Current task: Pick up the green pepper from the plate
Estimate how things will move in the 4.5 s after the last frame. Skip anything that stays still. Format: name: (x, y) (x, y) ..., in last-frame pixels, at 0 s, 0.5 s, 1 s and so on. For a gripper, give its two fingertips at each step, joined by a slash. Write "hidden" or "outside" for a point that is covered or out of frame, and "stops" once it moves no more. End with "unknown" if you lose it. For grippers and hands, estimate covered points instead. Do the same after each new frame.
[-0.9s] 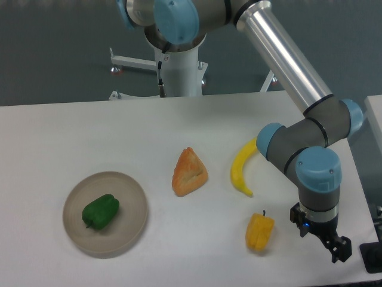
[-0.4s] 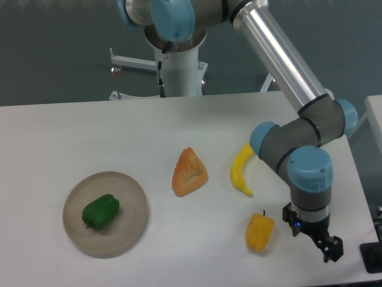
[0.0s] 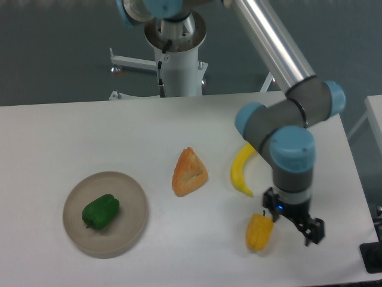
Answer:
green bell pepper: (100, 212) (100, 212) (100, 212) (100, 212) (100, 212) (100, 212) (99, 213) (124, 211) (168, 204) (212, 198)
black robot gripper: (274, 221)/(307, 245) (201, 205)/(238, 219) (142, 199)/(177, 212) (92, 194)/(126, 207) (89, 195)/(119, 213) (90, 198)/(118, 216) (92, 201)/(114, 216) (118, 199)/(137, 212) (163, 192)/(182, 207) (208, 186)/(226, 201)

